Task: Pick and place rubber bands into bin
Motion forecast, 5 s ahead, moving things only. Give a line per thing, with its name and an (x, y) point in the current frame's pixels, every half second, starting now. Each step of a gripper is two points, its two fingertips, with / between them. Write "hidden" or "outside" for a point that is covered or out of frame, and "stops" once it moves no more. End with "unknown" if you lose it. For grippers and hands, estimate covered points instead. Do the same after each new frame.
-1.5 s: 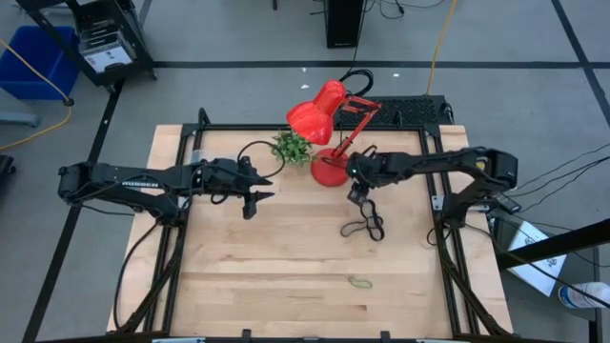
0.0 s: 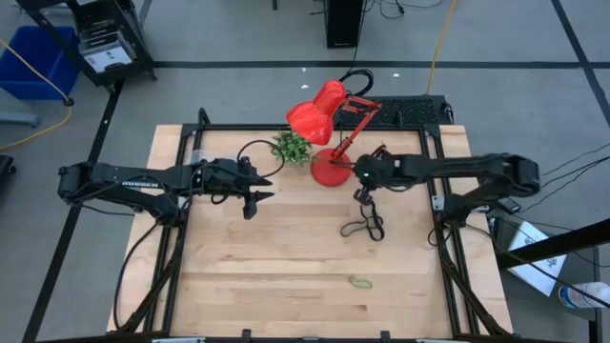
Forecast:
robot's left gripper: (272, 184)/(274, 194) (272, 184)/(274, 194) (281, 183)/(283, 193) (304, 186)/(305, 196) (321, 188)/(322, 198) (322, 186)/(323, 196) (321, 189)/(322, 194) (322, 191)/(322, 192) (321, 192)/(321, 192) (319, 190)/(319, 190) (285, 165)/(285, 165)
robot's right gripper: (359, 175)/(359, 175) (357, 169)/(357, 169) (333, 187)/(333, 187) (322, 194)/(322, 194) (319, 197)/(319, 197) (319, 198)/(319, 198) (319, 198)/(319, 198) (319, 198)/(319, 198) (319, 198)/(319, 197) (321, 202)/(321, 194) (331, 203)/(332, 194)

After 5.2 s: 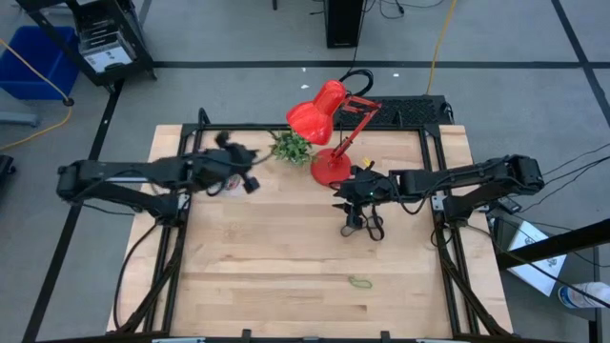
robot's left gripper: (261, 152)/(261, 152) (223, 147)/(224, 147) (208, 157)/(208, 158) (211, 168)/(212, 168) (213, 169)/(214, 170) (211, 168)/(217, 171) (209, 167)/(220, 172) (224, 171)/(234, 179) (246, 162)/(255, 172) (267, 173)/(271, 187) (266, 173)/(270, 186)
robot's right gripper: (331, 203)/(332, 194) (331, 203)/(332, 194) (331, 203)/(332, 194) (331, 203)/(332, 194) (331, 203)/(332, 194) (331, 203)/(332, 194) (331, 203)/(332, 194) (331, 203)/(332, 194) (341, 217)/(339, 207) (350, 215)/(351, 207) (357, 212)/(361, 205)

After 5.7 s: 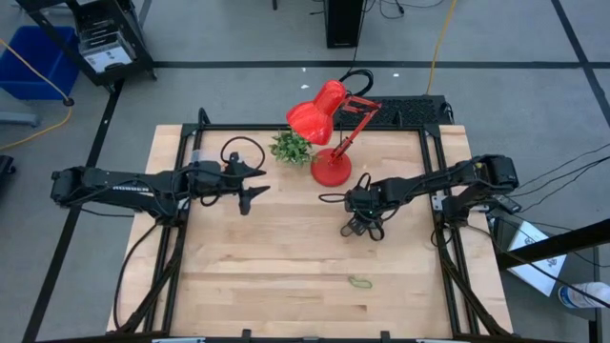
wide black rubber band: (373, 220) (370, 216) (368, 213) (348, 197) (337, 194) (327, 199) stops
robot's left gripper: (266, 173)/(270, 187) (266, 173)/(270, 187) (266, 173)/(270, 187) (266, 173)/(270, 186) (275, 175)/(279, 188) (299, 180)/(301, 194) (317, 181)/(320, 195) (318, 181)/(320, 195) (318, 183)/(320, 193) (319, 188)/(319, 189) (319, 188)/(319, 189)
robot's right gripper: (357, 217)/(362, 211) (359, 213)/(359, 213) (350, 204)/(350, 204) (348, 179)/(348, 179) (329, 188)/(329, 188) (320, 195)/(320, 195) (319, 195)/(319, 195) (317, 198)/(317, 198) stops

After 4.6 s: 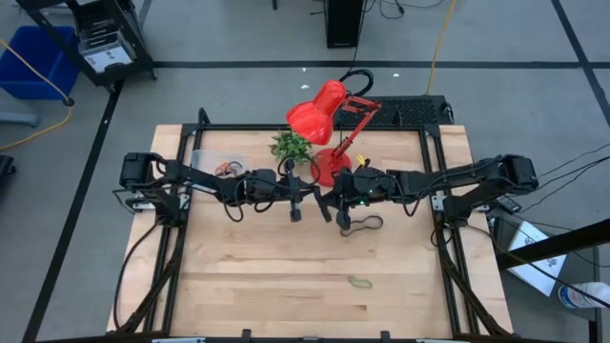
wide black rubber band: (322, 204) (323, 201) (305, 188) (273, 178) (239, 173) (222, 175) (220, 178) (219, 178) (219, 178) (219, 178) hidden
robot's left gripper: (319, 188)/(319, 188) (319, 188)/(319, 189) (309, 181)/(310, 182) (259, 152)/(260, 152) (222, 146)/(222, 146) (211, 160)/(211, 160) (211, 170)/(213, 171) (209, 173)/(211, 174) (209, 173)/(211, 174) (208, 173)/(217, 176) (227, 173)/(235, 177)
robot's right gripper: (317, 199)/(317, 199) (317, 201)/(318, 197) (328, 206)/(329, 195) (336, 208)/(337, 198) (336, 201)/(338, 191) stops

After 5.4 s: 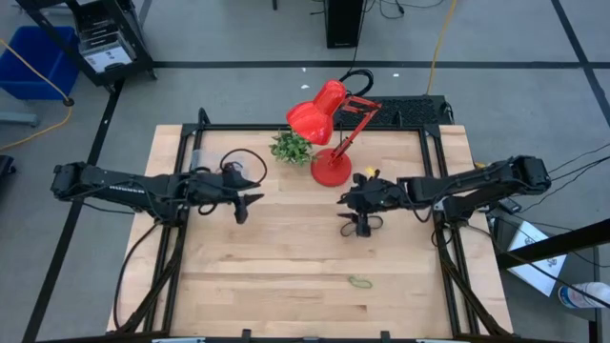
dark gray rubber band: (361, 226) (361, 226) (361, 226) (361, 226) (359, 225) (343, 222) (325, 212) stops
robot's left gripper: (261, 185)/(264, 195) (258, 187)/(262, 196) (259, 187)/(262, 196) (258, 187)/(262, 196) (258, 187)/(262, 196) (261, 187)/(263, 197) (282, 197)/(283, 205) (298, 207)/(297, 214) (318, 216)/(317, 223) stops
robot's right gripper: (336, 214)/(336, 203) (339, 226)/(337, 217) (345, 220)/(344, 214) (349, 222)/(348, 217) (348, 220)/(348, 219) (329, 212)/(329, 212) (318, 204)/(318, 204) stops

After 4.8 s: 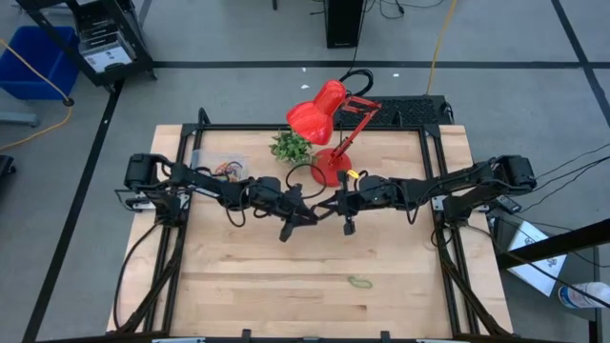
dark gray rubber band: (323, 212) (323, 214) (308, 217) (277, 203) (246, 188) (225, 179) (221, 178) (218, 177) hidden hidden hidden
robot's left gripper: (317, 218)/(316, 224) (317, 221)/(317, 221) (316, 221)/(316, 221) (311, 215)/(311, 215) (266, 167)/(266, 167) (227, 157)/(228, 157) (219, 170)/(220, 170) (222, 177)/(223, 177) (223, 175)/(227, 177) (223, 172)/(232, 178) (229, 176)/(239, 183)
robot's right gripper: (317, 203)/(317, 203) (317, 204)/(317, 203) (318, 207)/(317, 201) (321, 212)/(319, 199) stops

